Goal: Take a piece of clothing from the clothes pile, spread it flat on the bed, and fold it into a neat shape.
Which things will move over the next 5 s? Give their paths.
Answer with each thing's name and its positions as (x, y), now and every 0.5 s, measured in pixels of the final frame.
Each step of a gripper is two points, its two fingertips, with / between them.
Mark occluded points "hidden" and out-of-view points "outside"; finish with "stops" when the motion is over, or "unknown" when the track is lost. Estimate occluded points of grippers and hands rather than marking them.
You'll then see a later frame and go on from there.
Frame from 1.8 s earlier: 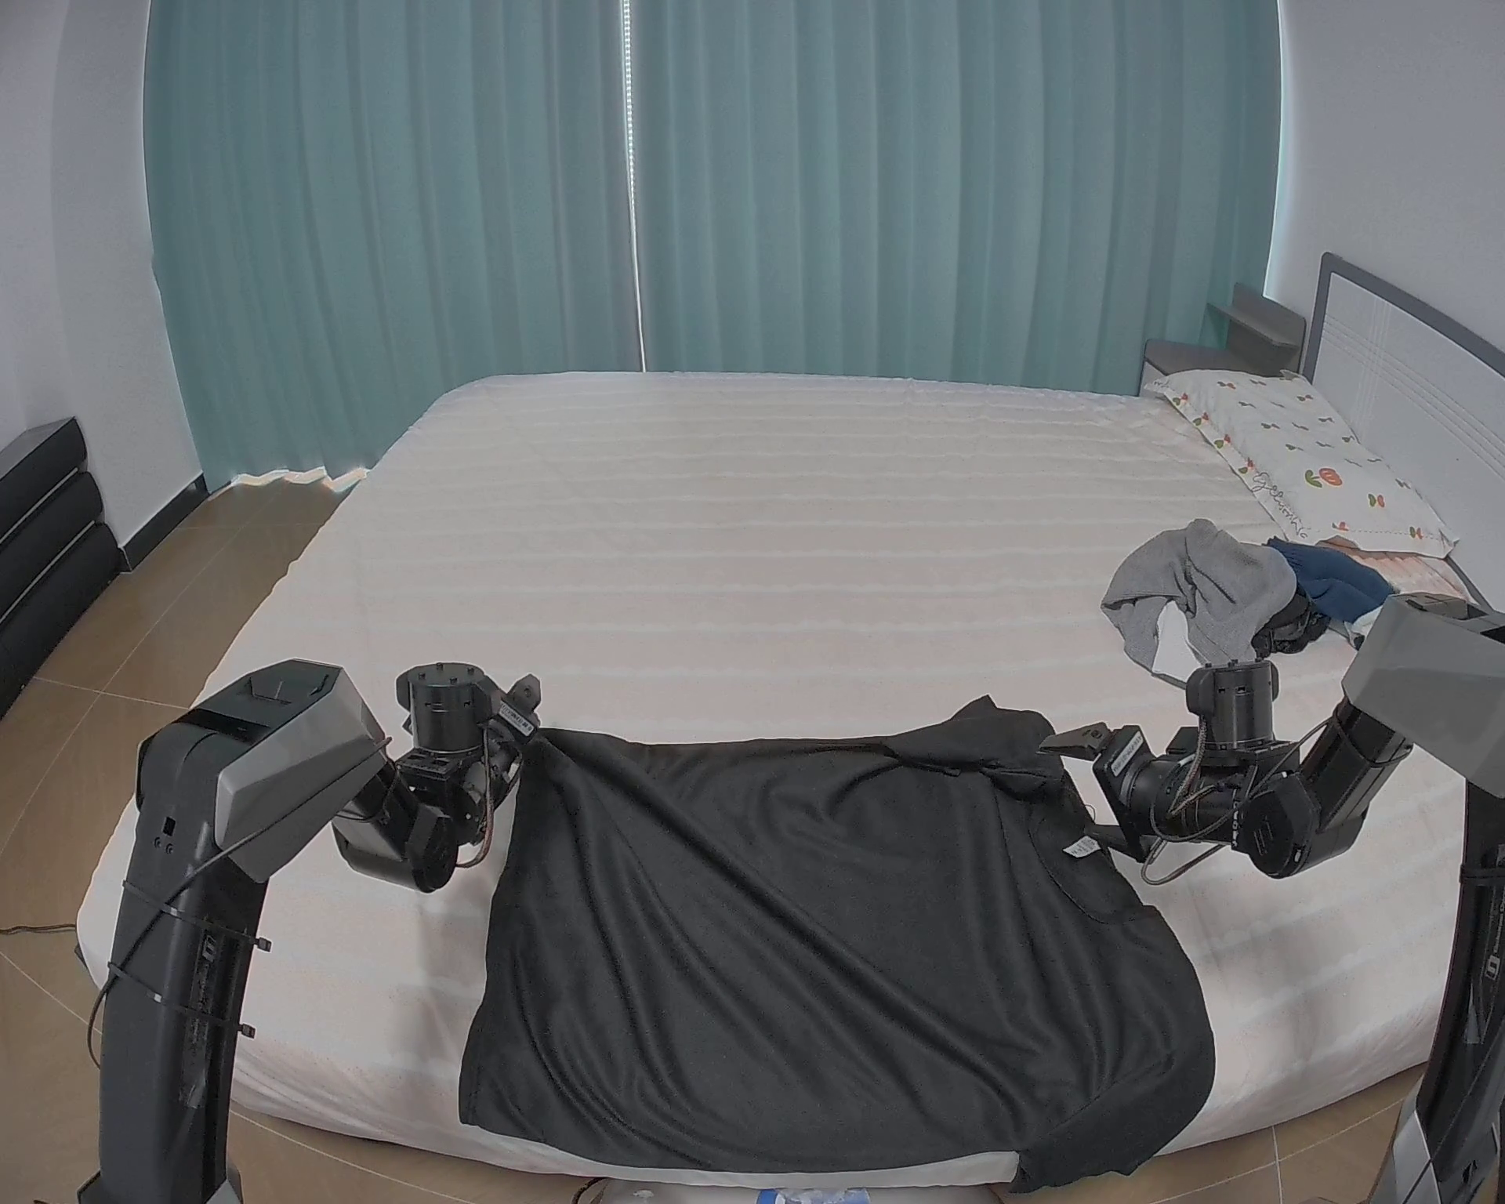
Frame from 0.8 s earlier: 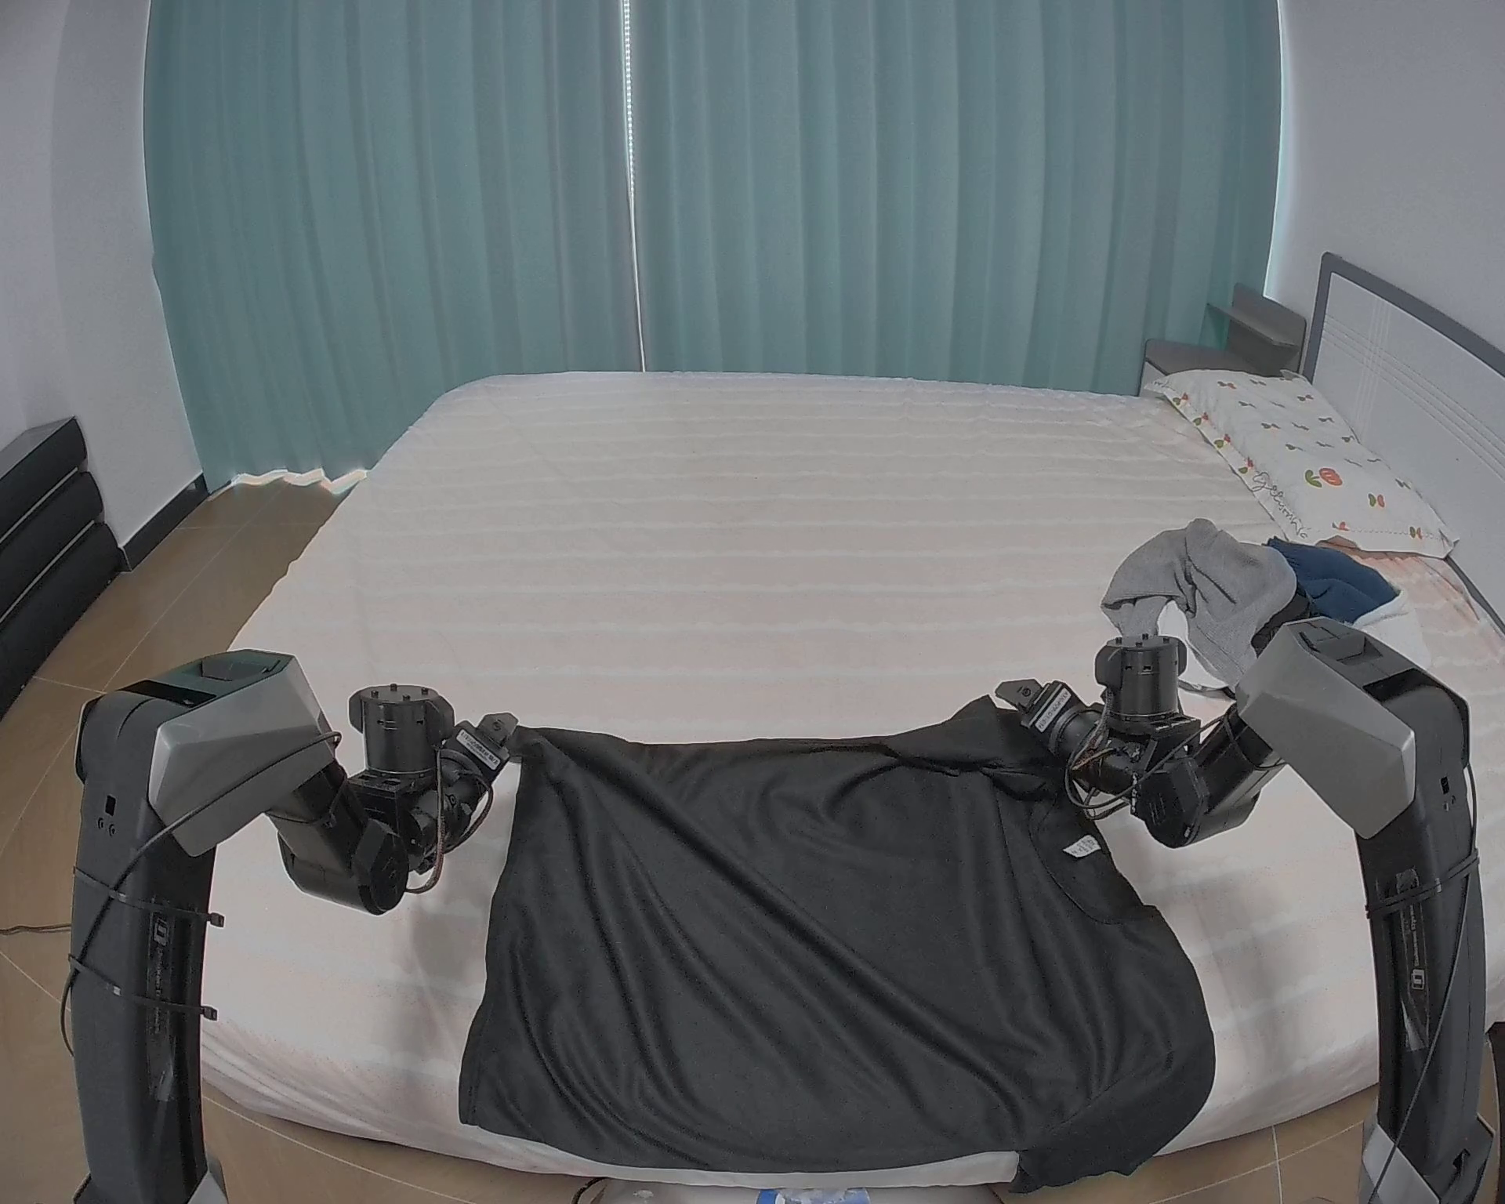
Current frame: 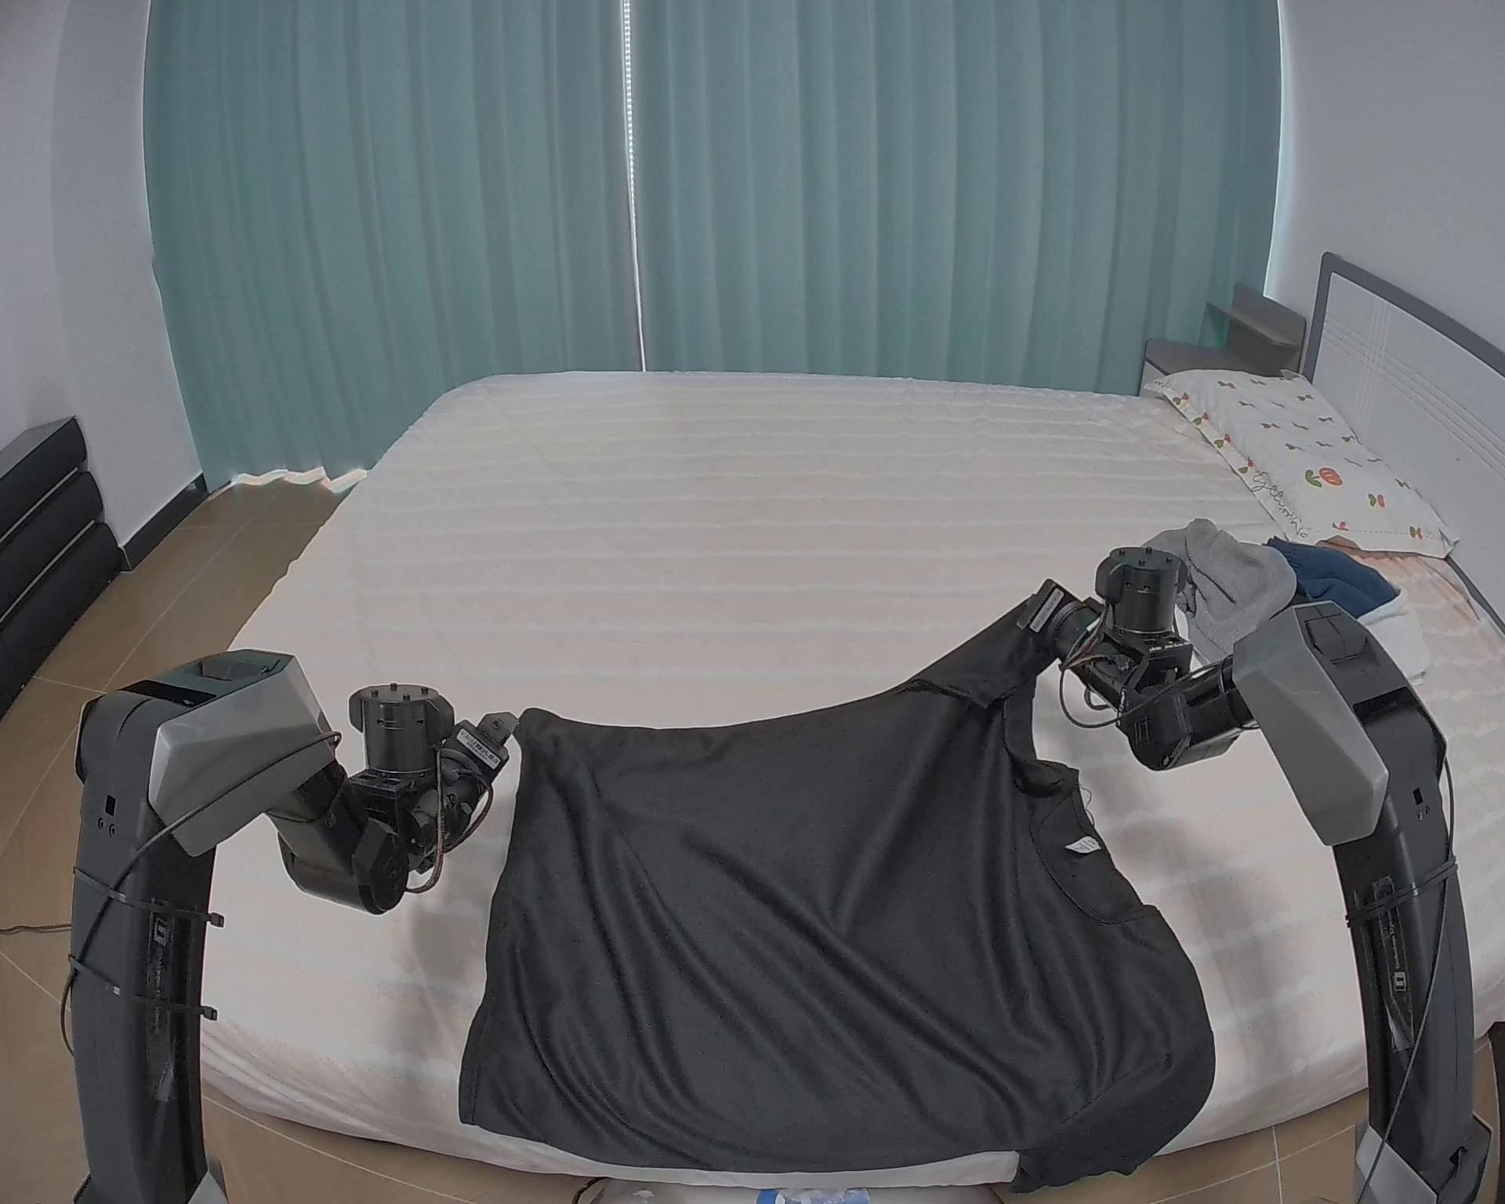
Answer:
black T-shirt: (825, 934) (825, 938) (824, 942) (823, 945) (823, 945) (823, 945) (823, 945) (830, 938) (848, 919) stops
robot's left gripper: (462, 795)/(512, 724) (462, 795)/(512, 723) (462, 795)/(512, 723) (462, 794)/(513, 723) (462, 793)/(513, 721) (462, 793)/(513, 721) (462, 793)/(513, 721) (462, 791)/(513, 720) (463, 790)/(513, 719) (484, 773)/(535, 702) (491, 764)/(544, 694)
robot's right gripper: (1040, 591)/(1044, 594) (1041, 591)/(1045, 594) (1013, 610)/(1078, 650) (1022, 710)/(1094, 736) (1066, 707)/(1069, 709) (1048, 708)/(1079, 717) (1047, 730)/(1069, 736) (1075, 690)/(1079, 691) (1099, 626)/(1103, 628) (1095, 673)/(1103, 676) (1073, 658)/(1130, 712)

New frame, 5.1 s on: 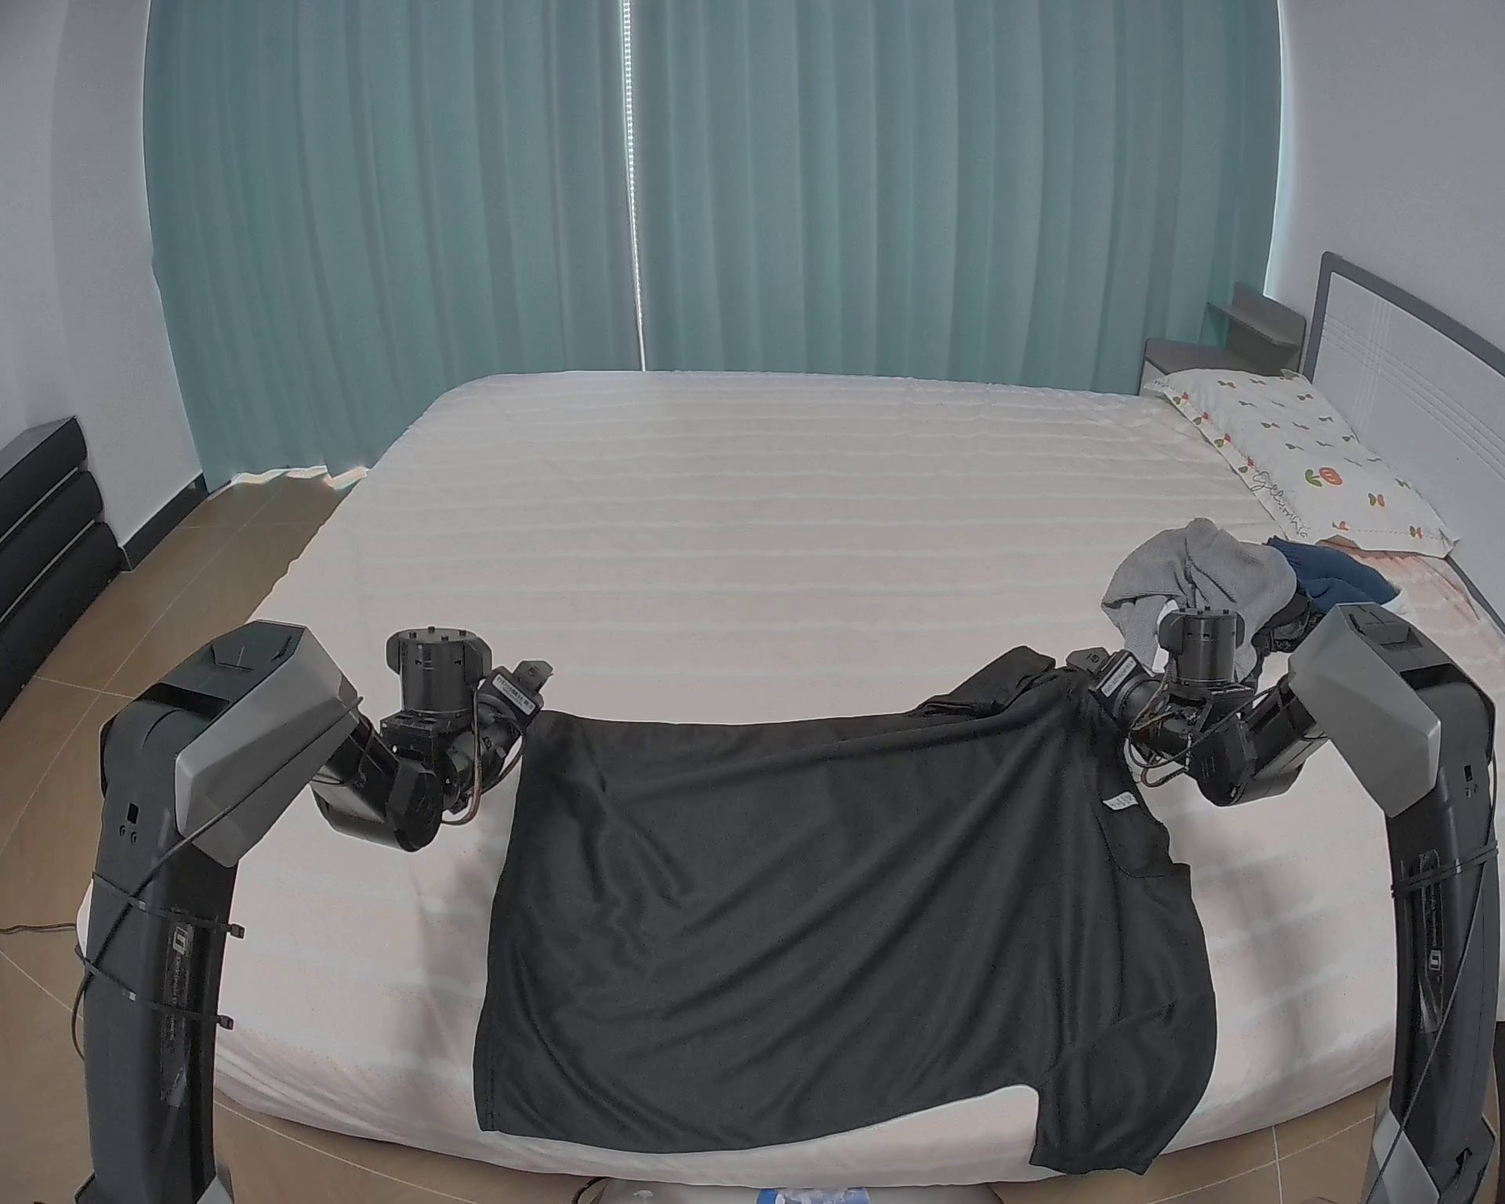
robot's left gripper: (494, 744)/(547, 673) (521, 748)/(577, 682) (533, 746)/(571, 707) (511, 663)/(515, 660) (498, 664)/(501, 660) (499, 682)/(502, 678) (497, 687)/(500, 683) (497, 689)/(500, 685) (491, 686)/(494, 682) (489, 673)/(492, 669) (469, 706)/(518, 642)
robot's right gripper: (1080, 651)/(1129, 714) (1105, 668)/(1139, 737) (1103, 678)/(1137, 747) (1106, 665)/(1140, 733) (1108, 663)/(1141, 730) (1085, 680)/(1131, 734) (1075, 641)/(1130, 690) (1068, 661)/(1104, 691) (1090, 646)/(1093, 648) (1090, 624)/(1093, 626) (1062, 621)/(1118, 665)

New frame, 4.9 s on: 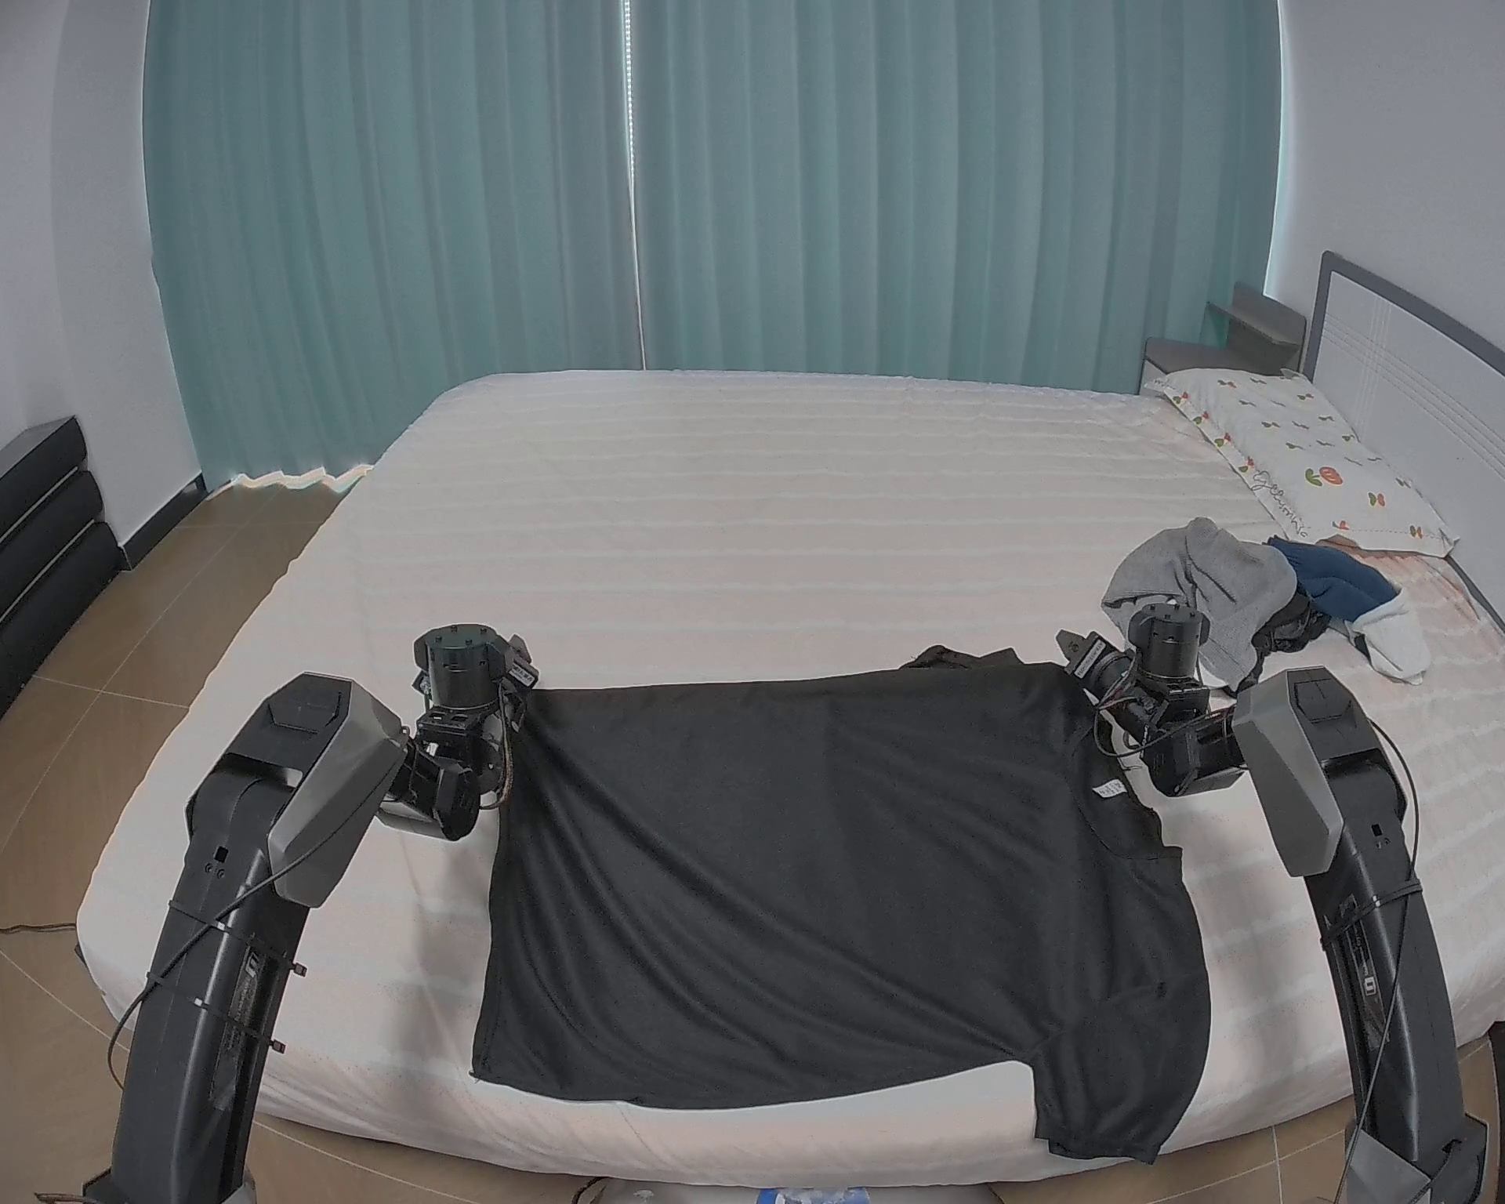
black T-shirt: (844, 889) (844, 889) (844, 889) (844, 889) (844, 885) (839, 840) stops
robot's left gripper: (473, 698)/(513, 645) (452, 722)/(503, 654) (440, 772)/(499, 700) (432, 936)/(495, 862) (438, 961)/(500, 887) (442, 975)/(506, 904) (479, 1004)/(558, 944) (491, 1002)/(573, 948) (481, 1012)/(565, 959) (483, 1012)/(567, 960) (491, 1007)/(496, 1005)
robot's right gripper: (1067, 627)/(1111, 662) (1077, 656)/(1135, 702) (1124, 724)/(1183, 778) (1129, 853)/(1188, 916) (1106, 876)/(1158, 940) (1133, 890)/(1185, 953) (1150, 874)/(1196, 939) (1161, 865)/(1205, 932) stops

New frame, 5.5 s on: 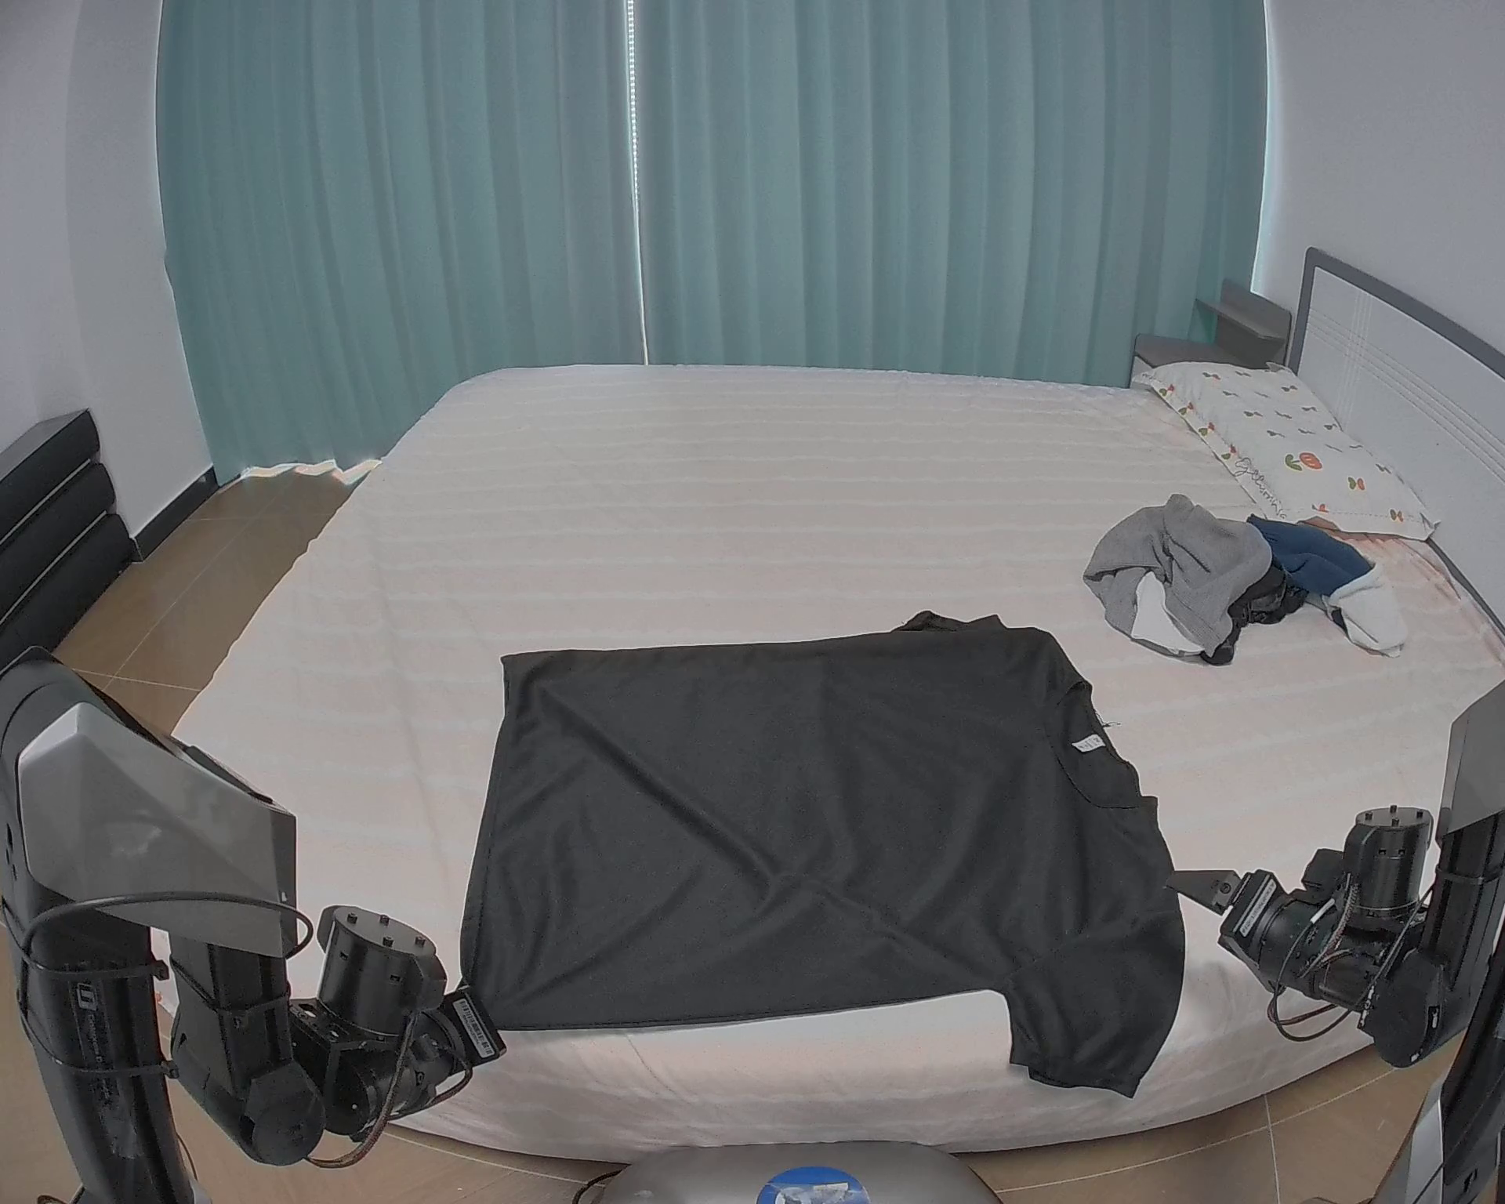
robot's left gripper: (464, 1020)/(470, 1017) (459, 1009)/(465, 1007) (464, 1001)/(469, 999) (468, 974)/(472, 971) (465, 957)/(469, 954) (467, 966)/(472, 963) (469, 966)/(474, 963) (473, 973)/(477, 970) (470, 958)/(474, 955) stops
robot's right gripper: (1177, 869)/(1226, 928) (1146, 882)/(1200, 934) (1147, 848)/(1194, 904) (1168, 823)/(1170, 826) (1152, 814)/(1183, 849) (1130, 835)/(1172, 871) (1151, 793)/(1153, 796) (1133, 787)/(1172, 831) (1118, 895)/(1170, 925) (1110, 913)/(1164, 941) (1108, 921)/(1163, 945)

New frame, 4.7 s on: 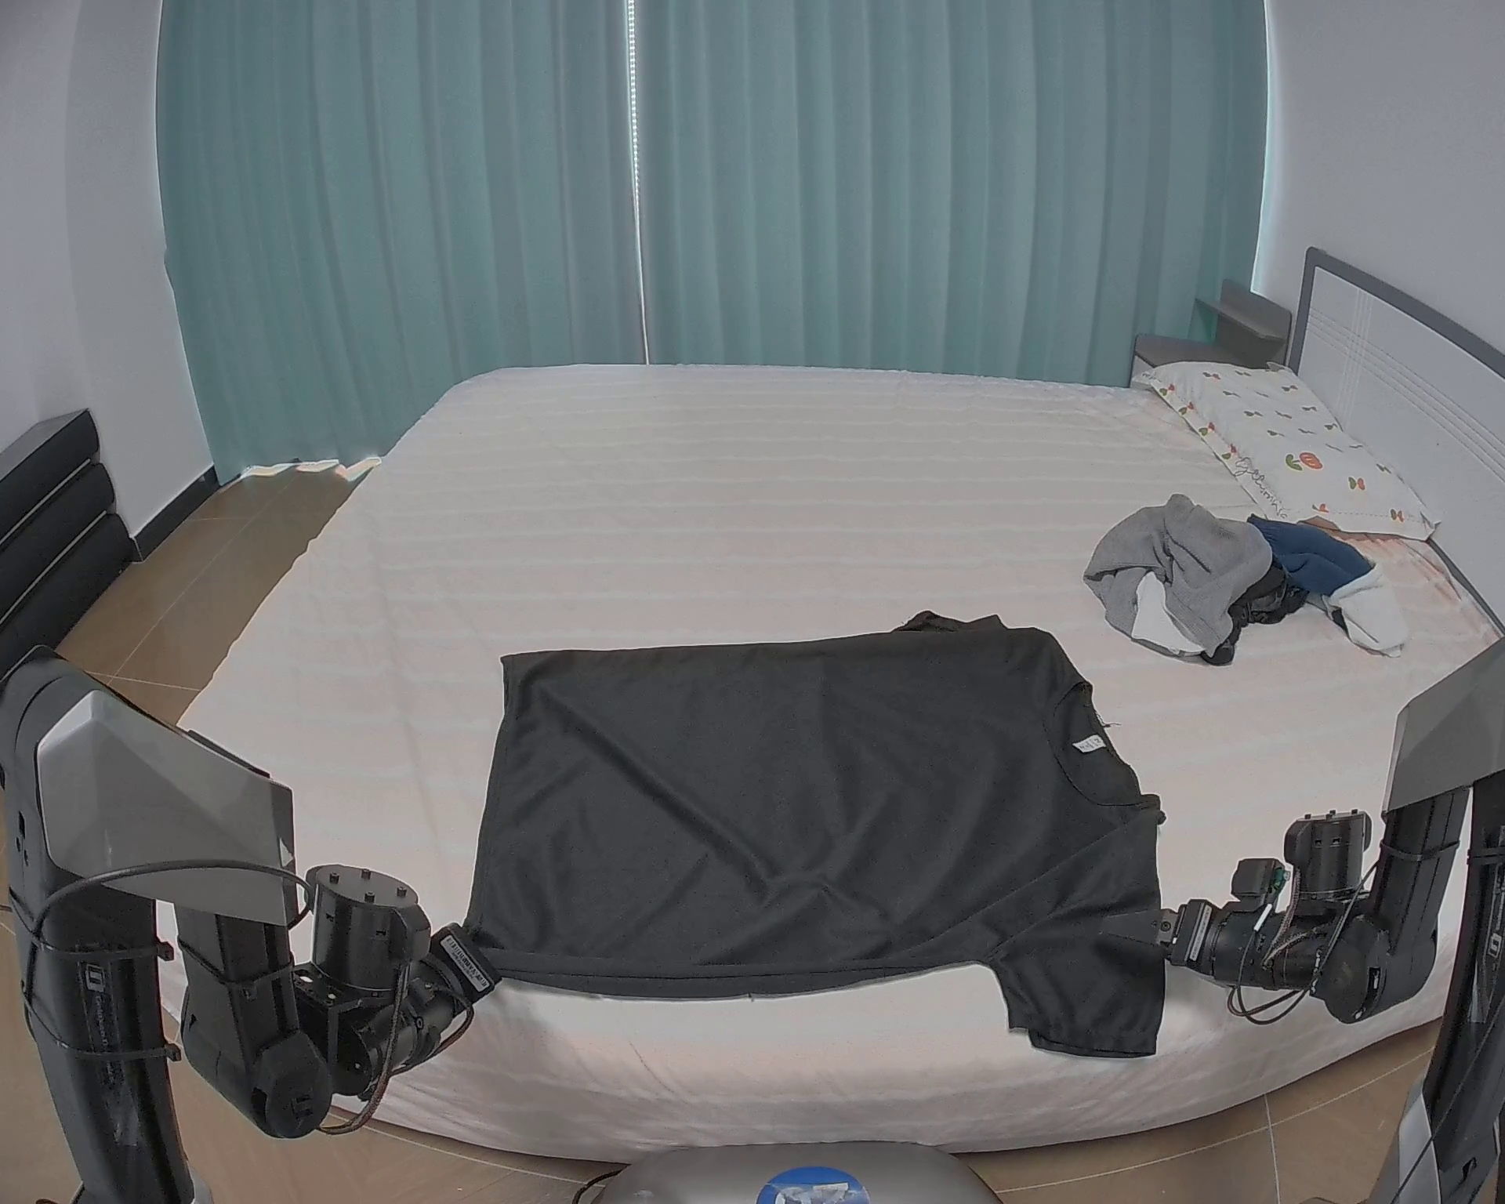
black T-shirt: (823, 821) (823, 821) (824, 821) (826, 830) (827, 847) (828, 863) (825, 889) (821, 912) (823, 917) (819, 864) (817, 851)
robot's left gripper: (469, 961)/(473, 957) (469, 961)/(473, 957) (468, 960)/(472, 957) (448, 966)/(454, 964) (432, 995)/(438, 993) (431, 1031)/(437, 1030) (408, 1066)/(414, 1066) (390, 1093)/(396, 1093) (395, 1079)/(402, 1080) (401, 935)/(407, 933) (391, 897)/(396, 894)
robot's right gripper: (1110, 914)/(1164, 941) (1111, 923)/(1161, 945) (1138, 935)/(1141, 936) (1170, 959)/(1173, 960) (1186, 995)/(1189, 996) (1215, 1020)/(1218, 1020) (1217, 1041)/(1220, 1041) (1226, 1064)/(1230, 1064) (1235, 1055)/(1238, 1055) (1246, 915)/(1249, 916) (1237, 906)/(1240, 906)

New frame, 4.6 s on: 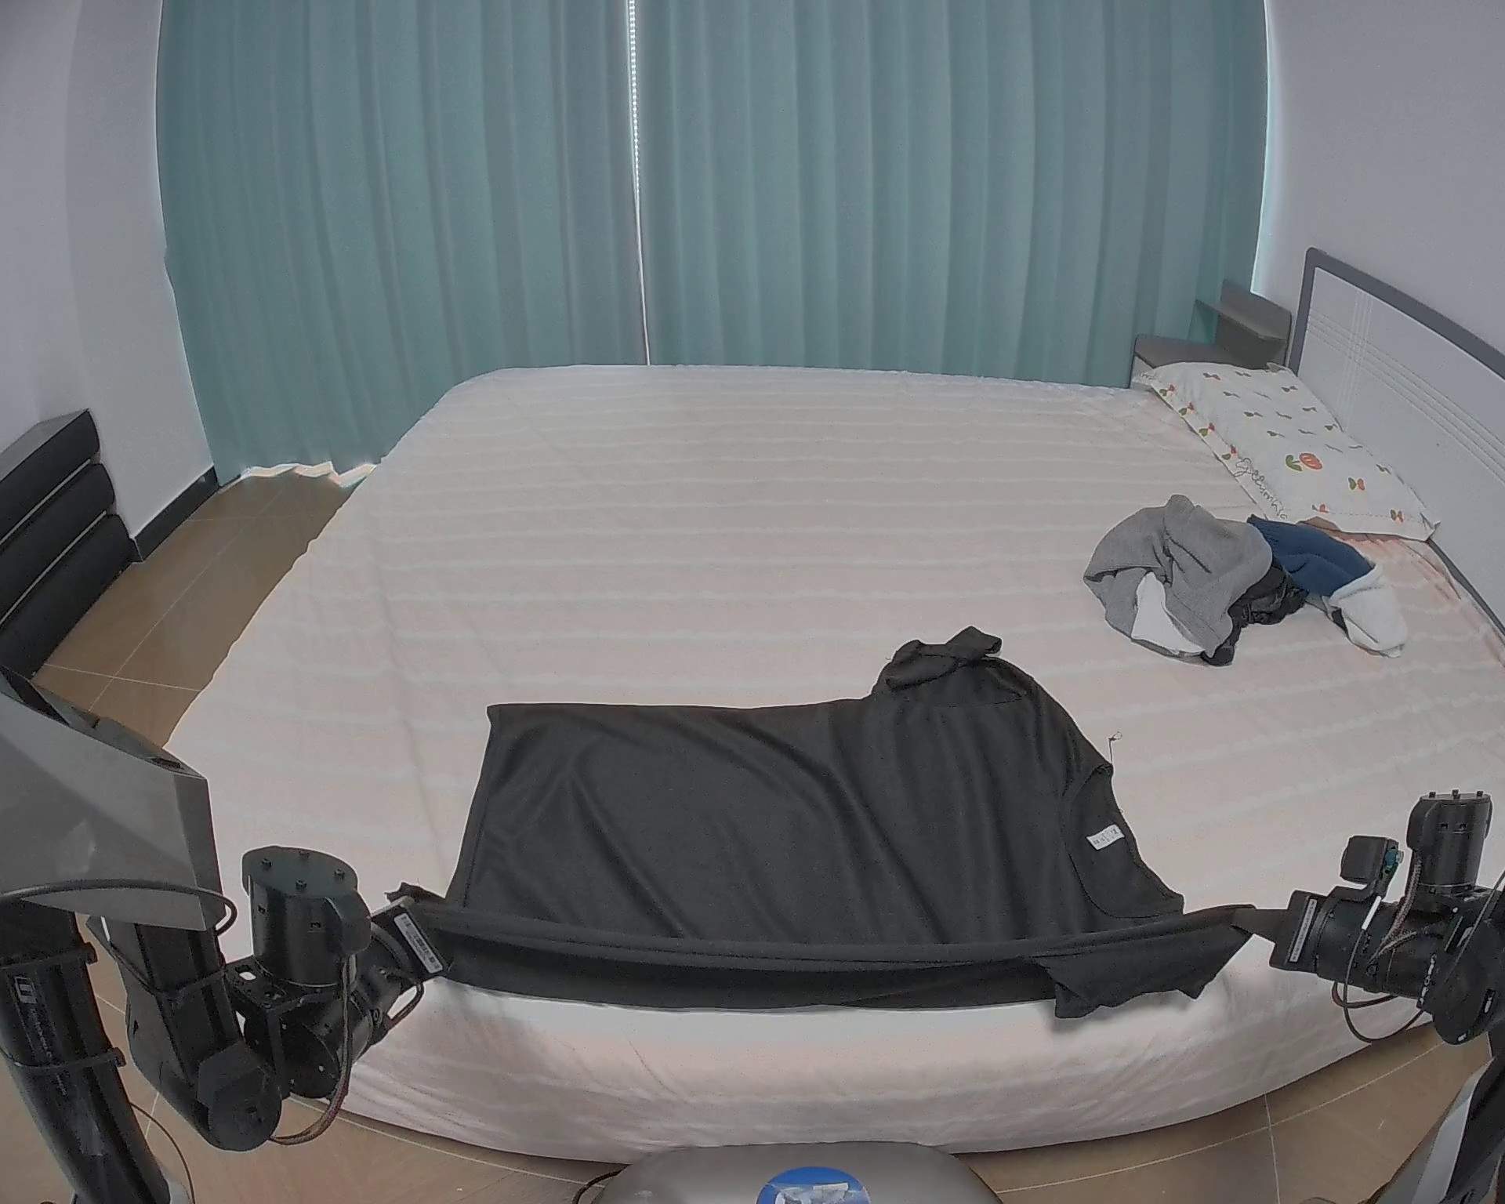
black T-shirt: (818, 854) (816, 851) (815, 848) (812, 847) (811, 845) (811, 844) (811, 844) (810, 844) (798, 840) (787, 842) (781, 851)
robot's left gripper: (400, 917)/(405, 914) (393, 898)/(399, 896) (420, 877)/(425, 874) (441, 865)/(445, 862) (451, 865)/(456, 862) (438, 872)/(474, 849) (393, 874)/(466, 814) (402, 837)/(469, 768) (440, 856)/(512, 791) (458, 836)/(530, 770) (445, 861)/(509, 791)
robot's right gripper: (1244, 906)/(1248, 907) (1237, 905)/(1240, 905) (1216, 867)/(1220, 867) (1186, 857)/(1189, 858) (1170, 845)/(1173, 846) (1149, 845)/(1175, 857) (1142, 814)/(1184, 864) (1143, 807)/(1181, 864) (1141, 812)/(1179, 868) (1134, 817)/(1174, 873) (1118, 824)/(1159, 879)

